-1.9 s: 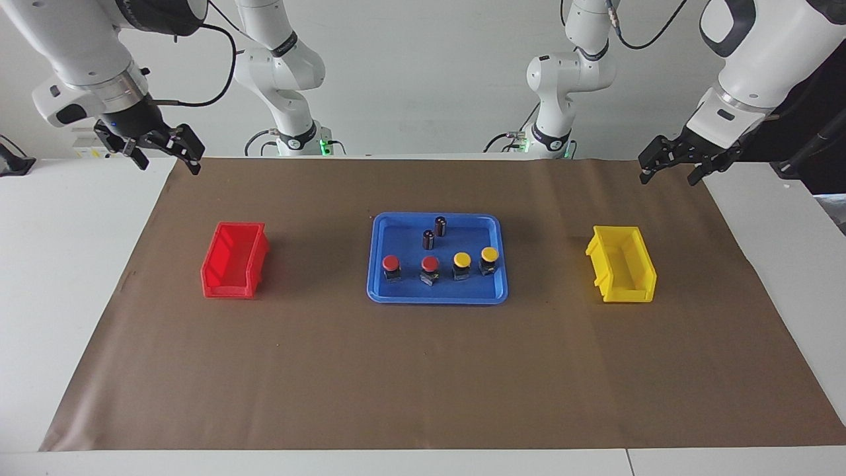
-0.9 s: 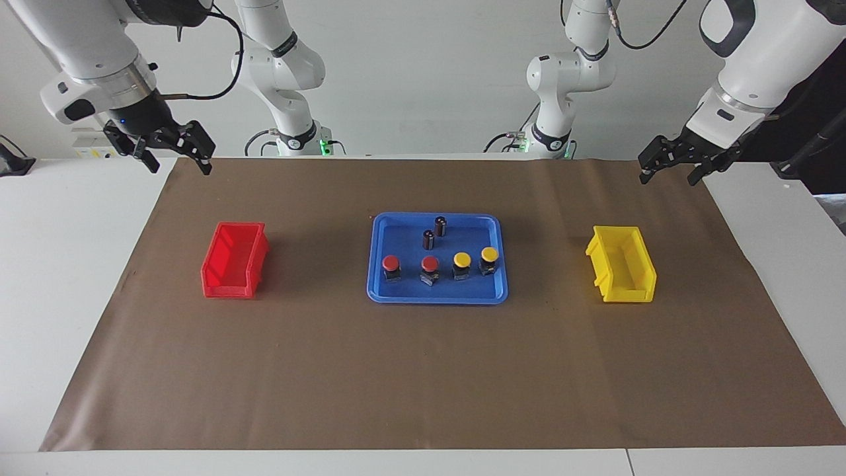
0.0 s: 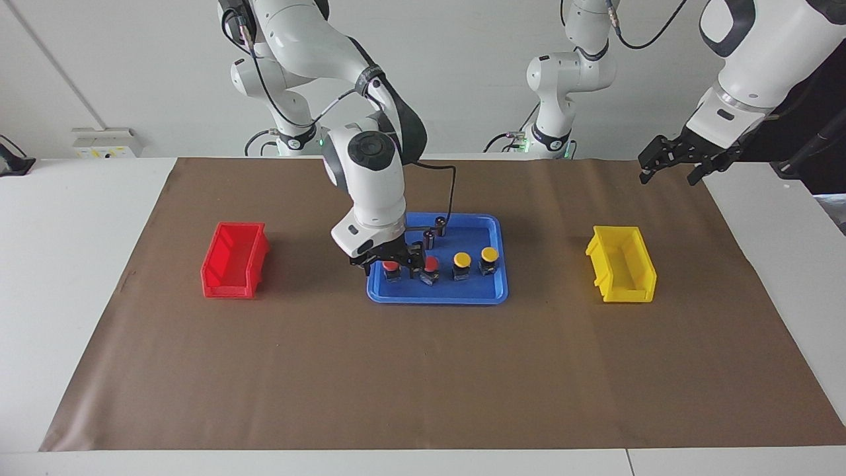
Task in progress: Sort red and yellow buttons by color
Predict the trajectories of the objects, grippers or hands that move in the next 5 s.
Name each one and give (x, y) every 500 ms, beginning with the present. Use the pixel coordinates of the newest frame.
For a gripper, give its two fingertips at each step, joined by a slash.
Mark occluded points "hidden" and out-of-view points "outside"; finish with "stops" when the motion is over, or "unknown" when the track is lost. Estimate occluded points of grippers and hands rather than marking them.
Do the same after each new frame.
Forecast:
red button: (391, 267) (391, 267) (391, 267) (391, 267) (390, 268) (304, 245) (240, 235) (232, 237) (235, 241) stops
yellow button: (489, 260) (489, 260) (489, 260) (489, 260) (489, 260) (489, 260) (489, 260) (489, 260) (490, 260) (492, 254) (533, 242)
robot's left gripper: (646, 180)/(691, 181) (646, 180)/(691, 181) (646, 180)/(691, 181) (646, 180)/(691, 181) (646, 180)/(690, 181) (639, 194)/(682, 193) (521, 235)/(553, 232) (487, 258)/(512, 255) (478, 256)/(502, 253) (482, 257)/(497, 255) (513, 226)/(529, 223)
robot's right gripper: (369, 274)/(409, 276) (368, 268)/(404, 271) (373, 270)/(404, 270) (379, 268)/(405, 268) (384, 268)/(400, 268) (314, 243)/(333, 243) (211, 229)/(228, 226) (224, 236)/(240, 233) (227, 240)/(242, 238) (219, 239)/(246, 235) (211, 227)/(250, 219)

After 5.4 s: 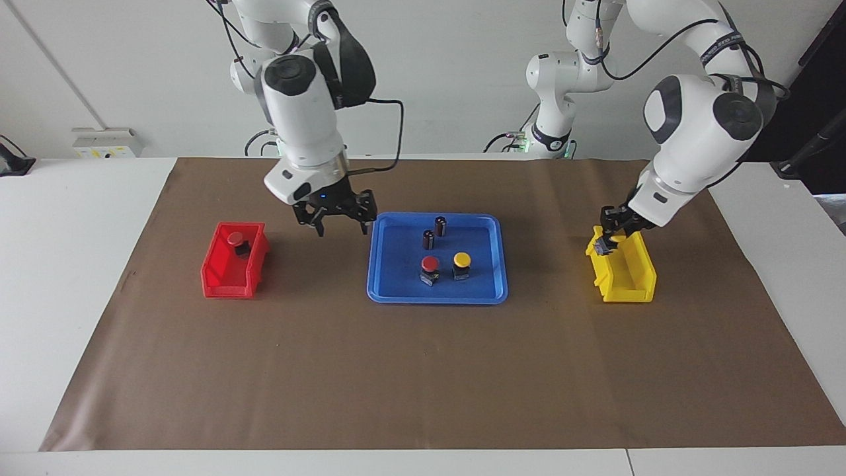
red button: (430, 270) (430, 270) (430, 270) (430, 270) (430, 270) (399, 271) (244, 245) (226, 249) (228, 257) (231, 263) (232, 264)
yellow button: (461, 266) (461, 266) (461, 266) (461, 266) (461, 266) (461, 266) (461, 266) (461, 266) (461, 266) (462, 267) (546, 267)
robot's left gripper: (611, 236)/(627, 235) (630, 240)/(646, 239) (614, 245)/(629, 245) (614, 246)/(636, 246) (640, 217)/(682, 217) (652, 188)/(698, 190) (511, 239)/(548, 235) (448, 252)/(480, 249) (445, 260)/(475, 256) (454, 262)/(469, 260) (499, 252)/(516, 249)
robot's right gripper: (327, 234)/(367, 233) (409, 264)/(444, 266) (413, 268)/(444, 268) (417, 267)/(439, 267) (418, 269)/(440, 269) (401, 271)/(418, 272) (224, 242)/(243, 240) (210, 255)/(228, 252) (211, 262)/(229, 260) (217, 263)/(235, 261) (198, 250)/(238, 245)

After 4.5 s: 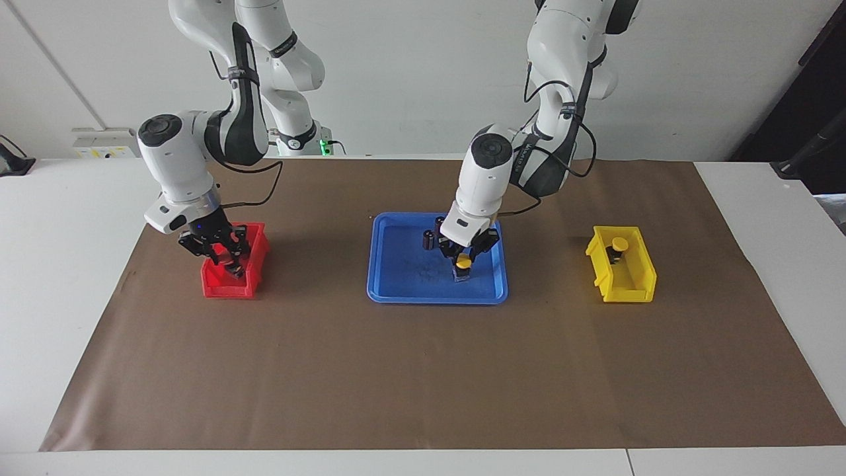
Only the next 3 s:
yellow button: (463, 267) (555, 267) (626, 267) stops
robot's left gripper: (454, 263)/(469, 261) (513, 252)/(530, 249) (634, 260)/(651, 259) (629, 263)/(645, 262) (628, 266)/(643, 266) (620, 268)/(640, 267) (635, 252)/(668, 251)
robot's right gripper: (218, 263)/(235, 261) (195, 245)/(236, 241) (155, 172)/(203, 170) (142, 160)/(190, 160) (137, 161)/(185, 162) (140, 162)/(188, 162) (148, 162)/(196, 162)

